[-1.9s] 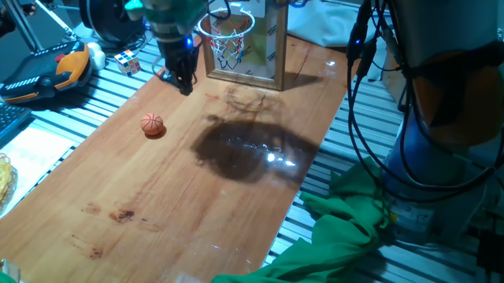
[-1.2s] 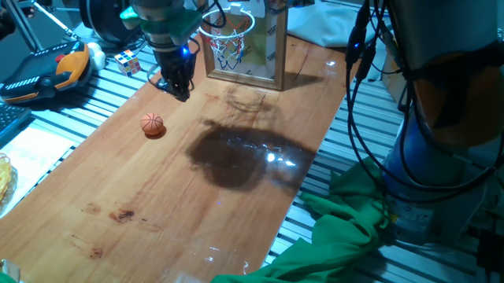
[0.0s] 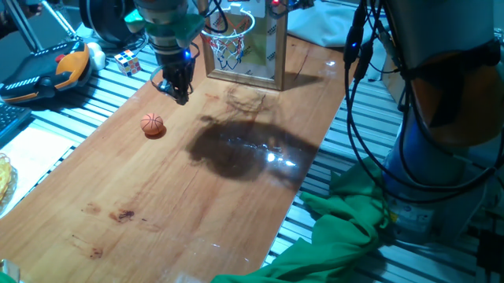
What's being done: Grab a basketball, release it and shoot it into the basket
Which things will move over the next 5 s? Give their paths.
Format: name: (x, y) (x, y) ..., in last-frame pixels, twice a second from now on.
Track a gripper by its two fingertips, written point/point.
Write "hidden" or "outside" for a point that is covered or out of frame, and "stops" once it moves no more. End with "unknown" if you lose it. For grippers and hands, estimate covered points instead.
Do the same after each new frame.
gripper: (183, 102)/(183, 102) (183, 102)/(183, 102) (181, 103)/(182, 101) (170, 110)/(180, 99) (155, 119)/(174, 98) (149, 125)/(169, 105) (145, 125)/(164, 105) (142, 127)/(162, 107) (140, 127)/(159, 108) (140, 130)/(159, 111) (141, 133)/(160, 114)

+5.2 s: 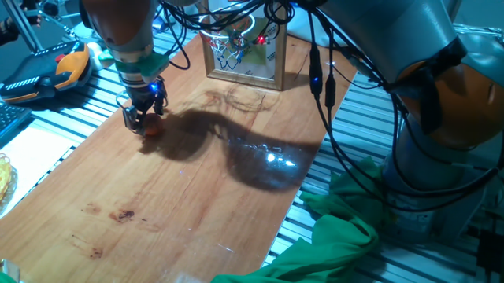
small orange basketball: (152, 124) (152, 124) (152, 124) (154, 115) (156, 104) (160, 92) (167, 79) (172, 70) (172, 70) (174, 64) (180, 45)
gripper: (141, 133)/(160, 114) (142, 134)/(160, 116) (145, 133)/(158, 119) (144, 129)/(156, 116) (145, 117)/(157, 104) (153, 99)/(166, 86) (160, 82)/(173, 70) (166, 78)/(178, 66) (165, 78)/(178, 66) (166, 73)/(180, 61) (173, 50)/(187, 39)

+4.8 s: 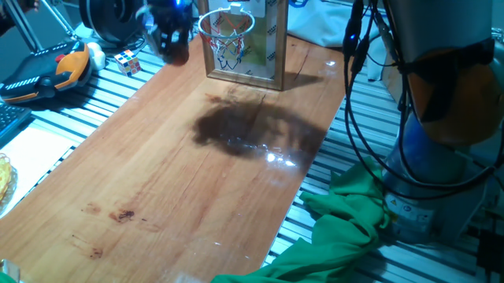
small orange basketball: (177, 54) (185, 32) (188, 29) (191, 26) (195, 21) (202, 13) (211, 9) (216, 10) (218, 11) (221, 19) (228, 60)
gripper: (170, 59)/(184, 48) (178, 41)/(192, 30) (185, 32)/(198, 21) (186, 31)/(200, 20) (185, 31)/(200, 20) (195, 22)/(208, 11) (205, 16)/(218, 5) (211, 17)/(222, 6) (213, 18)/(224, 7) (213, 18)/(225, 6) (212, 18)/(226, 3)

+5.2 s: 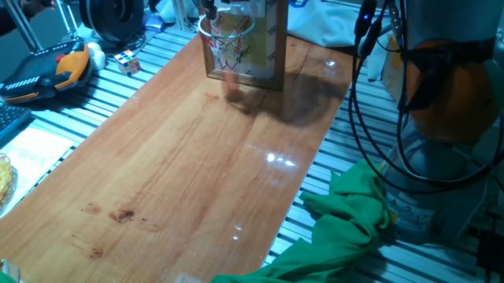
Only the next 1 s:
small orange basketball: (231, 80) (228, 60) (228, 68)
gripper: (212, 18)/(226, 3) (213, 17)/(224, 6) (212, 12)/(215, 10)

